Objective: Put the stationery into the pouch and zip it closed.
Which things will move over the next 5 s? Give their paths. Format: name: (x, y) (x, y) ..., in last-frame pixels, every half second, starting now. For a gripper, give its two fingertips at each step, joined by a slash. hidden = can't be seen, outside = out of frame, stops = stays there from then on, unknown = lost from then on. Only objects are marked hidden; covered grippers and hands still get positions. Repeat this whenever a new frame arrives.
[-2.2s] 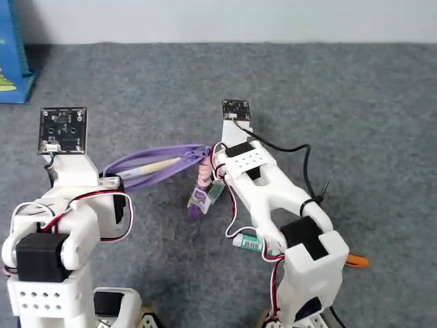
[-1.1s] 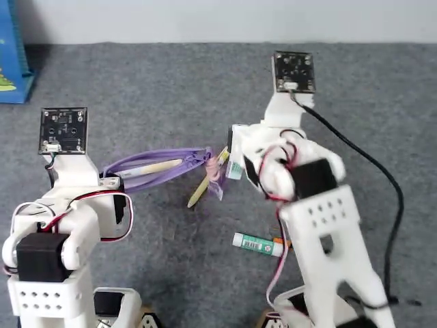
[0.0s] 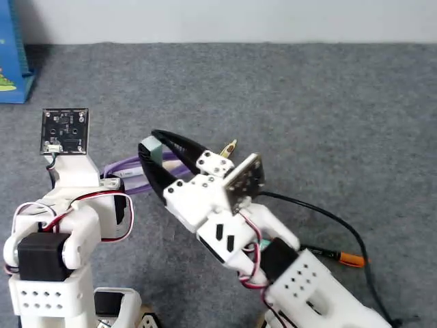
mint green eraser: (152, 150) (156, 160) (132, 173) stops
yellow patterned pen: (212, 174) (212, 174) (212, 174) (212, 174) (212, 174) (214, 175) (216, 177) (220, 181) (227, 178) (244, 147) (239, 134)
right gripper: (141, 143)/(152, 132) (145, 156)/(158, 141) (195, 141)/(220, 131) (205, 147)/(232, 144) (213, 151)/(240, 154) (218, 154)/(242, 160) (223, 156)/(244, 163) (227, 155)/(243, 161) (234, 147)/(246, 151) (253, 115)/(265, 119) (249, 104)/(264, 105)

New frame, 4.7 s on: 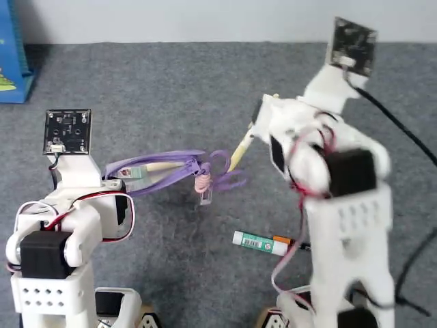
yellow patterned pen: (251, 135) (232, 133) (204, 122) (171, 139) (157, 176) (151, 173) (147, 172) stops
orange and black marker: (321, 251) (321, 251) hidden hidden (321, 251) (321, 251) (321, 251) (321, 251) (321, 251) (321, 250) (329, 238)
green and white glue stick: (260, 245) (260, 245) (260, 245) (260, 245) hidden hidden (260, 245) (260, 245) (260, 245) (260, 249) (254, 263)
right gripper: (260, 104)/(272, 107) (242, 104)/(259, 103) (215, 91)/(233, 89) (178, 107)/(196, 101) (185, 147)/(214, 137) (258, 189)/(289, 186) (315, 228)/(345, 233) (321, 235)/(351, 245) (329, 241)/(354, 258) (336, 243)/(349, 263) (343, 226)/(352, 238)

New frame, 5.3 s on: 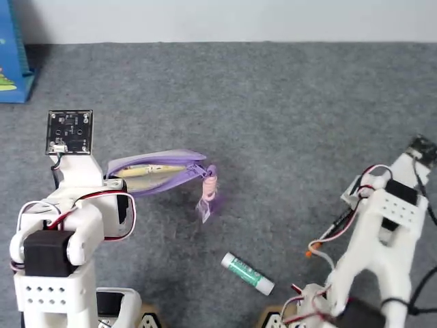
orange and black marker: (339, 223) (304, 191) (269, 159) (219, 140) (185, 141) hidden hidden hidden hidden hidden hidden
right gripper: (352, 200)/(364, 208) (312, 171)/(328, 175) (271, 141)/(291, 141) (218, 124)/(239, 121) (182, 125)/(202, 120) (179, 143)/(207, 131) (201, 185)/(232, 170) (228, 238)/(255, 224) (223, 265)/(248, 247) (226, 269)/(247, 254) (229, 274)/(246, 262)

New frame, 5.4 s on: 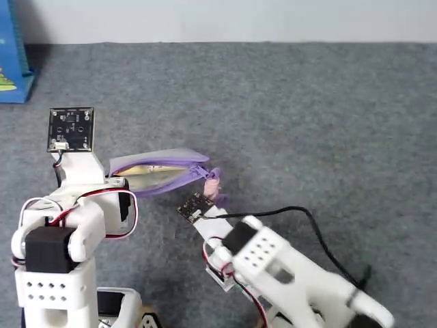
green and white glue stick: (246, 282) (224, 231) (203, 181) (187, 154) (171, 162) (152, 167) (133, 175) stops
right gripper: (231, 277)/(244, 267) (210, 229)/(228, 219) (189, 181)/(211, 172) (172, 152)/(199, 145) (157, 162)/(181, 152) (151, 161)/(177, 147) (177, 164)/(211, 146) (206, 180)/(241, 167) (206, 181)/(229, 173) (205, 178)/(222, 172) (204, 183)/(221, 175)

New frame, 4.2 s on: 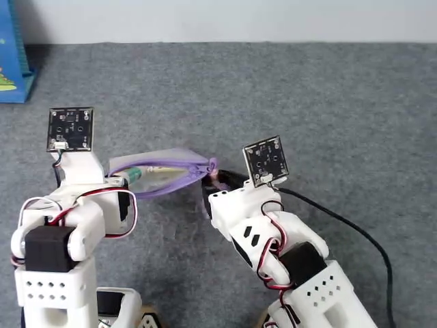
purple mesh zipper pouch: (158, 172) (158, 172) (159, 173) (159, 171) (179, 164) (221, 165) (258, 180) (287, 201) (293, 214) (297, 230) (306, 245)
yellow patterned pen: (150, 169) (150, 169) (152, 171) (152, 168) (176, 164) hidden hidden (258, 191) (258, 202) hidden hidden
orange and black marker: hidden hidden hidden hidden (186, 150) (219, 153) (258, 171) (287, 197) (290, 212) (290, 221) hidden
green and white glue stick: (133, 175) (133, 175) (133, 176) (134, 172) (156, 159) hidden hidden (269, 204) (274, 213) hidden hidden
cream and white pen: hidden hidden hidden hidden hidden hidden hidden (268, 192) (268, 204) hidden hidden
left gripper: (109, 178)/(117, 176) (109, 178)/(117, 176) (109, 178)/(117, 176) (108, 174)/(116, 173) (132, 147)/(142, 147) (193, 130)/(218, 140) (204, 136)/(240, 156) (174, 147)/(211, 173) (193, 193)/(220, 231) (201, 210)/(230, 254) (203, 218)/(237, 263)
right gripper: (205, 176)/(219, 172) (206, 180)/(224, 172) (203, 184)/(220, 178) (207, 182)/(224, 178) (208, 205)/(225, 200) (209, 232)/(229, 225) (226, 240)/(247, 235) (250, 241)/(274, 238) (259, 241)/(278, 236) (260, 225)/(271, 218) (264, 210)/(275, 202)

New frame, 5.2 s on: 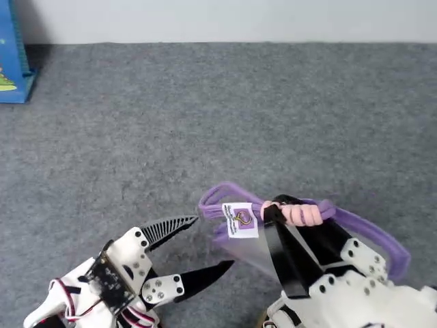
purple mesh zipper pouch: (311, 246) (315, 251) (294, 254) (286, 259) (279, 264) (273, 269) (277, 270) (270, 266) (249, 253) (242, 243) (242, 243)
left gripper: (199, 217)/(235, 261) (196, 219)/(234, 264) (220, 232)/(251, 282) (225, 229)/(250, 278) (229, 226)/(248, 275) (228, 226)/(244, 275) (235, 248)/(245, 282) (234, 260)/(240, 279) (223, 248)/(231, 260) (223, 241)/(231, 250) (223, 241)/(231, 249)
right gripper: (269, 207)/(281, 197) (274, 205)/(284, 195) (244, 234)/(252, 221) (229, 247)/(238, 231) (216, 257)/(227, 241) (214, 263)/(224, 247) (222, 278)/(229, 261) (230, 279)/(236, 262) (240, 240)/(249, 229) (264, 188)/(277, 186) (284, 167)/(297, 169)

